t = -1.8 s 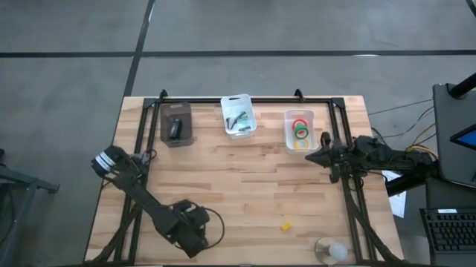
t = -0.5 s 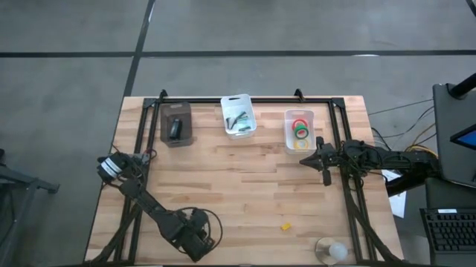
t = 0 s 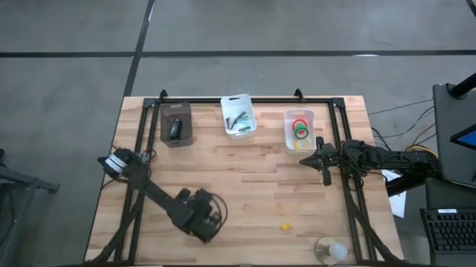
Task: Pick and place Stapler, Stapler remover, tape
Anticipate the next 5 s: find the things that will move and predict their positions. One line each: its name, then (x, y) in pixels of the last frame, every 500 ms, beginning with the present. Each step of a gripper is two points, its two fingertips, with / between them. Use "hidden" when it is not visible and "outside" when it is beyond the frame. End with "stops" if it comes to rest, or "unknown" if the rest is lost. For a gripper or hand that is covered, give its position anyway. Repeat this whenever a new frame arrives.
robot's left gripper: (208, 203)/(210, 205) (209, 158)/(212, 158) (188, 116)/(191, 116) (179, 115)/(184, 114) (178, 113)/(188, 111) (203, 105)/(214, 107) (251, 155)/(258, 164) (274, 204)/(279, 216) (283, 214)/(288, 225) (283, 219)/(288, 230) (284, 218)/(287, 226)

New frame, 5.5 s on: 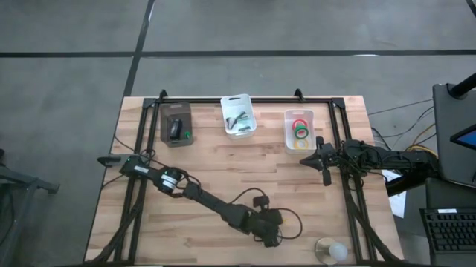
small yellow stapler: hidden hidden hidden (227, 174) (203, 154) (188, 139) (180, 130) hidden hidden hidden (181, 138)
robot's left gripper: (279, 217)/(280, 221) (267, 202)/(268, 206) (249, 192)/(251, 195) (227, 171)/(229, 175) (200, 154)/(203, 157) (186, 141)/(189, 142) (175, 129)/(178, 130) (175, 128)/(179, 128) (173, 128)/(182, 130) (176, 123)/(187, 124) (180, 118)/(190, 119)

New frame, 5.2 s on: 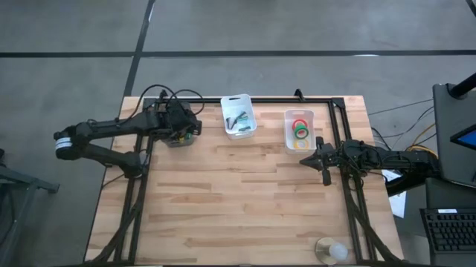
robot's left gripper: (181, 118)/(191, 120) (209, 133)/(216, 139) (216, 157)/(216, 157) (197, 154)/(197, 154) (190, 154)/(190, 155) stops

